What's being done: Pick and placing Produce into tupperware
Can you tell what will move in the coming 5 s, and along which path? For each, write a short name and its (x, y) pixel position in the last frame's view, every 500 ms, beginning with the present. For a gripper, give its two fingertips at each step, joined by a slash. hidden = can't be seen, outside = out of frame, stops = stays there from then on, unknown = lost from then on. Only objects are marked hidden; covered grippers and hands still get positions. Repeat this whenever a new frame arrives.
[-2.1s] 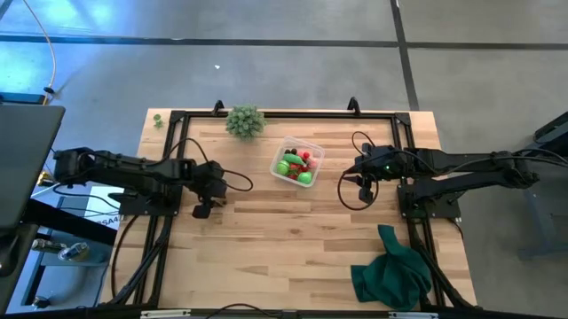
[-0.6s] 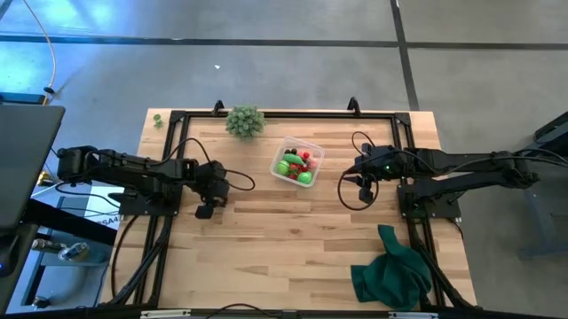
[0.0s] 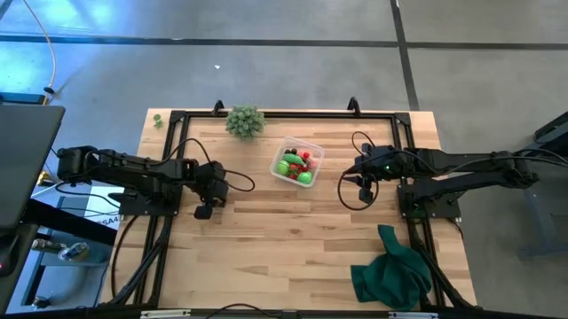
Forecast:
small dark red berry: (222, 203) (223, 203) (231, 202) hidden hidden hidden hidden hidden (293, 167) stops
robot's left gripper: (225, 203)/(224, 207) (225, 203)/(224, 206) (233, 202)/(232, 205) (264, 168)/(263, 172) (290, 133)/(290, 137) (294, 159)/(293, 162) (291, 166)/(290, 169) (291, 165)/(289, 171) (276, 160)/(274, 166) (242, 150)/(241, 156) (217, 186)/(216, 191)

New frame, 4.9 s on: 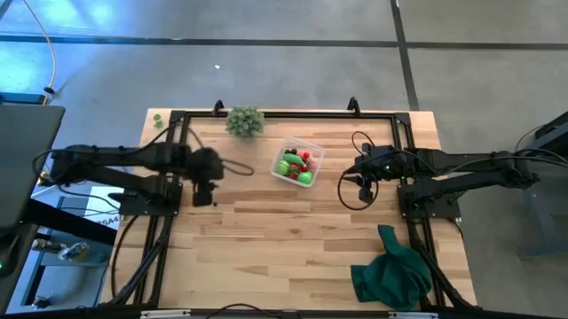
robot's left gripper: (219, 180)/(218, 185) (211, 200)/(210, 205) (214, 201)/(213, 206) (214, 202)/(213, 207) (215, 203)/(214, 208) (216, 204)/(214, 209) (216, 203)/(214, 209) (216, 203)/(215, 208) (216, 204)/(215, 207) (233, 201)/(233, 203) (231, 193)/(231, 195)

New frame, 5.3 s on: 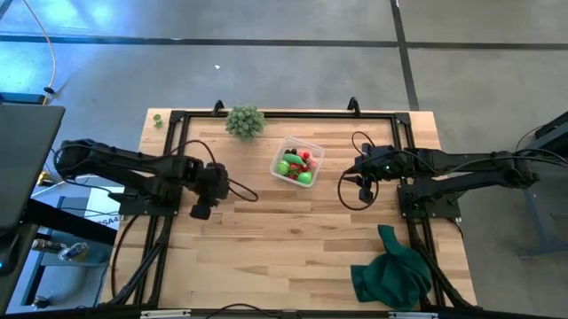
tiny dark berry: (215, 204) hidden hidden hidden hidden hidden hidden (272, 159) hidden hidden hidden
robot's left gripper: (221, 195)/(218, 202) (217, 201)/(213, 212) (217, 201)/(215, 209) (217, 203)/(216, 209) (218, 204)/(217, 208) (218, 205)/(217, 208) (227, 203)/(226, 205) (268, 172)/(267, 175) (297, 143)/(296, 146) (301, 166)/(300, 168) (301, 167)/(300, 170)

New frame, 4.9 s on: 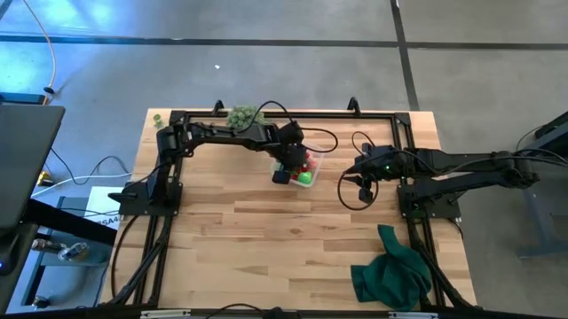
robot's left gripper: (301, 167)/(300, 169) (301, 165)/(299, 173) (298, 159)/(296, 166) (263, 144)/(263, 146) (213, 141)/(213, 141) (189, 158)/(189, 158) (199, 161)/(199, 161) (217, 160)/(217, 160) (224, 166)/(224, 166) stops
robot's right gripper: (343, 178)/(344, 174) (343, 179)/(344, 174) (343, 178)/(344, 174) (343, 178)/(344, 174) (343, 178)/(344, 174) (343, 178)/(344, 174) (343, 179)/(344, 174) (343, 178)/(344, 174) (343, 178)/(344, 174) (343, 178)/(344, 174) (330, 154)/(331, 152)

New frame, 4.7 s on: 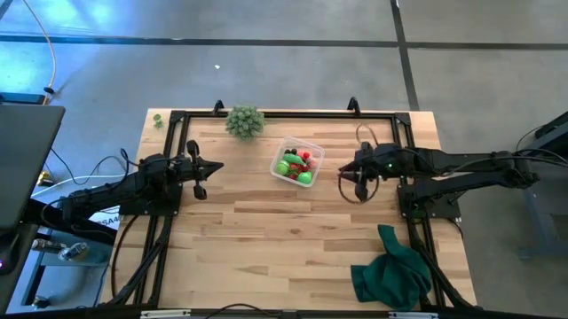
robot's right gripper: (341, 177)/(341, 172) (350, 139)/(349, 135) (417, 121)/(417, 121) (410, 131)/(410, 130) (383, 148)/(383, 148) (357, 165)/(357, 165) (352, 177)/(352, 176) stops

